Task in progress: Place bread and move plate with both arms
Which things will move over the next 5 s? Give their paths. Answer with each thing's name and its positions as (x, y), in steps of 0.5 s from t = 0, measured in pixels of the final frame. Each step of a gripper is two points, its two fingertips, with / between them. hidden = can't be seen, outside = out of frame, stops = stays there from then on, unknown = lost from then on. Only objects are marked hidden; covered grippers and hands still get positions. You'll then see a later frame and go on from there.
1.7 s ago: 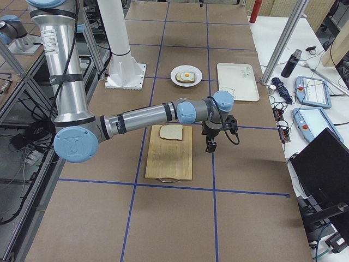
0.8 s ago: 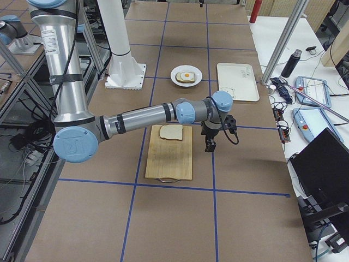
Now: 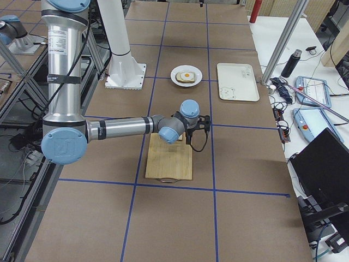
robot's right gripper: (189, 127)/(188, 142) (182, 129)/(181, 144) (180, 132)/(179, 145) (179, 133)/(178, 145) (179, 134)/(178, 144) (178, 139)/(178, 140) (178, 137)/(177, 137) (179, 127)/(179, 128) (192, 96)/(192, 96) (191, 70)/(191, 71) (189, 70)/(189, 71)

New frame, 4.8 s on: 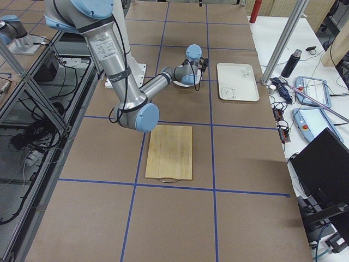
plain bread slice: hidden hidden hidden hidden (184, 73) (184, 73) (184, 73) (184, 73) (187, 72) (191, 71) (195, 71)
round white plate: (186, 76) (186, 76) (186, 76) (186, 76) (186, 76) (186, 76) (186, 76) (186, 76) (188, 75) (192, 74) (197, 73)
bread slice with fried egg: hidden hidden hidden hidden (185, 77) (185, 77) (185, 77) (185, 77) (188, 76) (192, 76) (197, 75)
robot's left gripper: (201, 5)/(201, 8) (202, 5)/(201, 8) (199, 14)/(198, 16) (194, 35)/(195, 36) (187, 54)/(190, 53) (183, 62)/(186, 60) (184, 66)/(187, 64) (183, 69)/(186, 67) (181, 71)/(183, 70) (181, 71)/(181, 71) (189, 68)/(189, 68)
robot's right gripper: (189, 69)/(189, 69) (190, 72)/(190, 72) (191, 72)/(191, 74) (198, 73)/(194, 84) (206, 85)/(203, 99) (206, 111)/(207, 125) (210, 121)/(214, 135) stops

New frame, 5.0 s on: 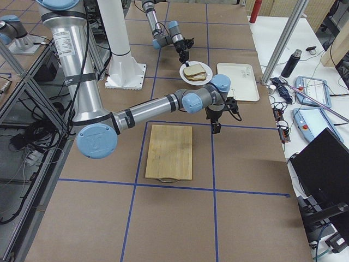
plain bread slice: (194, 70) (211, 74) (228, 77) (233, 79) (234, 80) (234, 82) (233, 84) stops
round white plate: (196, 73) (213, 77) (229, 80) (235, 81) (236, 82) (237, 84) stops
bread slice with fried egg: (196, 75) (213, 78) (229, 82) (235, 83) (237, 84) (237, 85) stops
robot's left gripper: (188, 68)/(188, 68) (205, 73)/(205, 73) (219, 78)/(219, 78) (224, 81)/(224, 80) (225, 82)/(226, 82) (226, 82)/(226, 82) (222, 84)/(230, 78) (223, 82)/(231, 74) (219, 71)/(226, 64) (220, 55)/(227, 49) (225, 28)/(231, 26)
robot's right gripper: (209, 120)/(214, 133) (208, 120)/(213, 134) (208, 120)/(213, 133) (208, 120)/(213, 133) (208, 119)/(213, 132) (208, 118)/(213, 131) (207, 118)/(213, 131) (207, 117)/(213, 131) (208, 117)/(213, 130) (210, 116)/(215, 129) (212, 113)/(217, 126)

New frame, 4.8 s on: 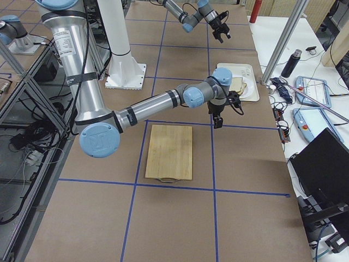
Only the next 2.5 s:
robot's left gripper: (225, 38)/(231, 34) (226, 14)/(229, 15) (223, 2)/(222, 8) outside/(209, 2) outside/(205, 1) outside/(205, 1)
robot's right gripper: (211, 114)/(216, 127) (214, 113)/(219, 126) (216, 113)/(221, 126) (217, 120)/(221, 133) (216, 123)/(220, 137) (216, 123)/(220, 137)

